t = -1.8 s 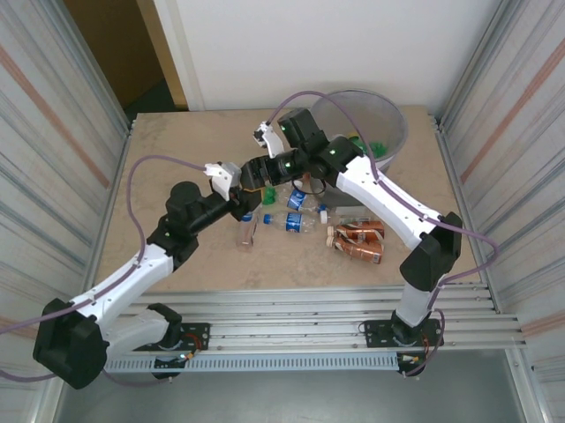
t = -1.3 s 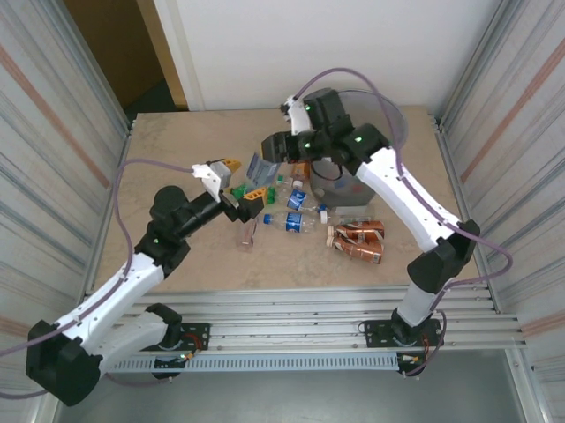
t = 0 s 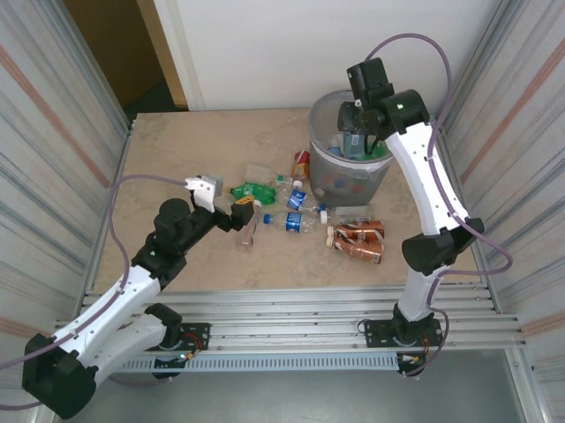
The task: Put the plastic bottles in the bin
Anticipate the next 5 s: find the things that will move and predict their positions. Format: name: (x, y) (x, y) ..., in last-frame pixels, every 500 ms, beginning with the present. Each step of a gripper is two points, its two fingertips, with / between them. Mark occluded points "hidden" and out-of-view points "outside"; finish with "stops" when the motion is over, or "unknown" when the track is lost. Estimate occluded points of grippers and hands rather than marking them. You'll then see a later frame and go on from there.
clear bottle with pale blue label: (352, 141) (342, 149) (337, 146) (335, 143) stops
robot's left gripper: (224, 184)/(252, 197) (224, 185)/(252, 198) (224, 186)/(252, 198) (224, 186)/(252, 198) (223, 185)/(251, 197) (223, 186)/(251, 197) (222, 186)/(250, 197) (215, 189)/(245, 194) (191, 194)/(219, 184) (192, 201)/(215, 184) (196, 208)/(218, 191)
robot's right gripper: (348, 120)/(367, 121) (342, 151)/(359, 151) (337, 146)/(366, 149) (347, 129)/(362, 131) (362, 144)/(372, 145) (357, 153)/(367, 153) (353, 151)/(365, 151) (347, 139)/(366, 139) (357, 119)/(387, 120) (360, 130)/(395, 134) (358, 132)/(392, 136)

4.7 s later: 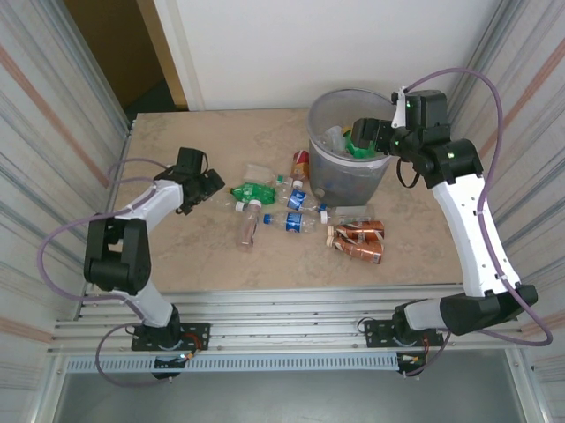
clear unlabeled bottle with white cap: (224, 202) (223, 205) (219, 211) (207, 220) (207, 209) (218, 191) (225, 183) (232, 175) (250, 162) (315, 121) (344, 107)
robot's left gripper: (193, 202)/(216, 185) (196, 208)/(218, 191) (195, 213)/(216, 197) (195, 216)/(209, 204) (195, 204)/(207, 192) (208, 183)/(217, 172) (221, 177)/(228, 166) (221, 177)/(232, 162) (212, 164)/(229, 155) (198, 169)/(220, 166) (201, 175)/(223, 172)
robot's right gripper: (360, 130)/(395, 134) (357, 132)/(391, 137) (356, 133)/(389, 139) (351, 135)/(384, 140) (292, 155)/(323, 152) (230, 189)/(254, 183) (216, 190)/(235, 186) (218, 190)/(230, 188) (242, 168)/(257, 167) (310, 115)/(326, 120) (340, 103)/(352, 115)

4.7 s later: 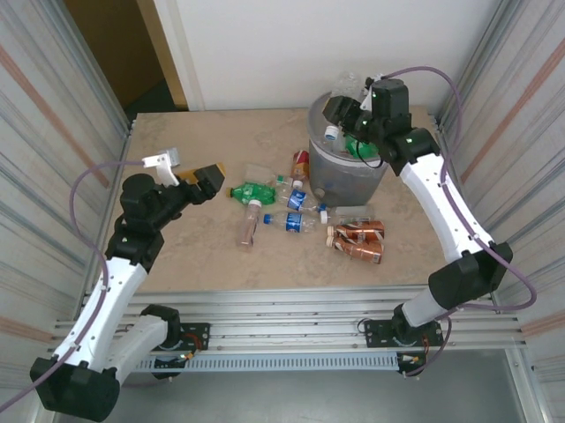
clear unlabeled bottle with white cap: (341, 105) (346, 109) (348, 128) stops
clear bottle with purple grape label: (249, 225) (249, 225) (249, 225) (249, 225) (249, 225) (249, 225) (249, 225) (250, 225) (249, 218) (247, 197) (272, 169)
robot's left gripper: (200, 170)/(222, 167) (202, 177)/(224, 173) (202, 178)/(224, 174) (204, 183)/(226, 177) (205, 194)/(230, 188) (225, 212)/(252, 214) (234, 228)/(256, 232) (239, 230)/(254, 233) (238, 224)/(248, 226) (241, 204)/(251, 207) (264, 176)/(272, 182)
robot's right gripper: (329, 107)/(344, 117) (338, 106)/(350, 120) (332, 106)/(349, 127) (332, 104)/(352, 122) (344, 110)/(367, 122) (369, 113)/(401, 125) (384, 145)/(421, 157) (385, 148)/(421, 160) (380, 145)/(416, 157) (364, 141)/(397, 151) (356, 143)/(388, 151)

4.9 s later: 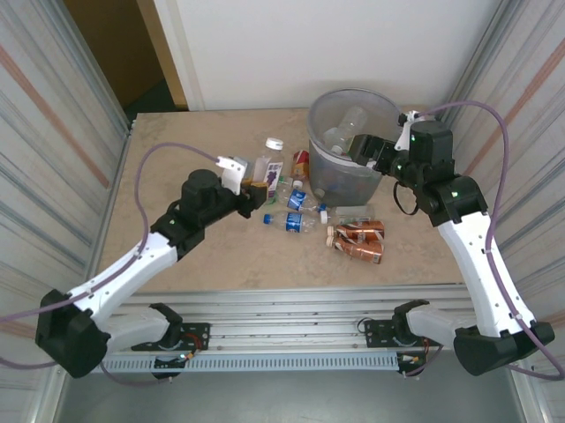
clear bottle with purple grape label: (268, 171) (284, 160) (300, 160) (303, 160) (326, 123) (348, 89) (338, 95) (335, 105) (332, 117) (328, 128) (327, 130)
robot's left gripper: (259, 180)/(267, 185) (278, 166)/(285, 173) (290, 171)/(297, 179) (292, 168)/(298, 176) (274, 151)/(297, 176) (250, 160)/(278, 181) (244, 163)/(273, 182) stops
robot's right gripper: (358, 142)/(390, 151) (333, 144)/(361, 148) (300, 130)/(323, 130) (300, 135)/(313, 135) (315, 104)/(328, 102) (349, 64)/(362, 62) (336, 74)/(347, 71) (335, 81)/(345, 77) (329, 100)/(338, 97) (321, 115)/(334, 110) (319, 105)/(340, 98)

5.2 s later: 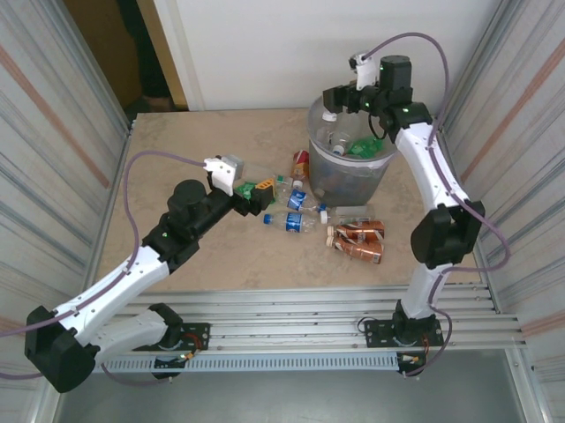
orange-brown bottle with cream cap: (356, 249) (356, 249) (356, 249) (356, 249) (356, 249) (354, 250) (351, 251) (344, 249) (336, 249) (330, 251) (324, 235)
robot's left gripper: (242, 163)/(271, 180) (230, 170)/(261, 181) (216, 176)/(246, 180) (213, 178)/(243, 180) (203, 183)/(233, 181) (203, 182)/(232, 180) (200, 183)/(229, 180) (199, 183)/(227, 180) (198, 184)/(226, 181) stops
robot's right gripper: (326, 93)/(350, 85) (337, 144)/(368, 136) (343, 223)/(376, 220) (341, 238)/(373, 239) (343, 241)/(374, 242) (343, 247)/(375, 247) (342, 254)/(369, 250) (333, 255)/(361, 246) (326, 253)/(350, 244) (324, 262)/(341, 254) (316, 245)/(331, 238)

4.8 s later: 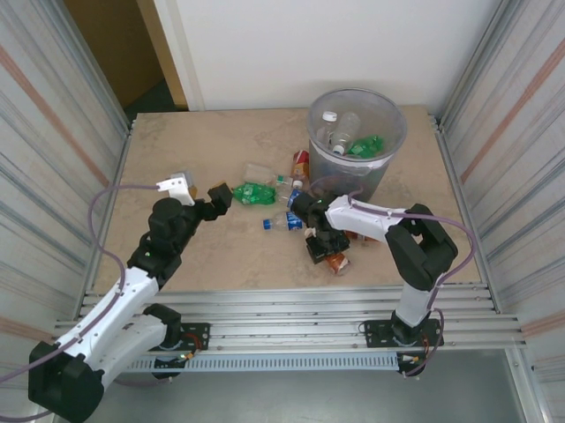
orange-brown bottle with cream cap: (328, 251) (318, 210) (357, 127) (363, 114) (368, 120) (371, 130) stops
robot's left gripper: (197, 187)/(225, 184) (196, 188)/(224, 184) (198, 191)/(226, 188) (201, 192)/(229, 189) (202, 192)/(229, 189) (202, 192)/(229, 189) (202, 191)/(229, 189) (203, 192)/(230, 190) (208, 195)/(236, 194) (210, 196)/(237, 194) (251, 199)/(278, 219)
robot's right gripper: (321, 258)/(336, 251) (312, 216)/(329, 209) (348, 131)/(369, 125) (358, 111)/(375, 103) (360, 119)/(379, 107) (355, 120)/(380, 104) (349, 109)/(382, 96) (346, 166)/(381, 154) (375, 218)/(406, 225) (382, 223)/(396, 232) (381, 221)/(393, 229)

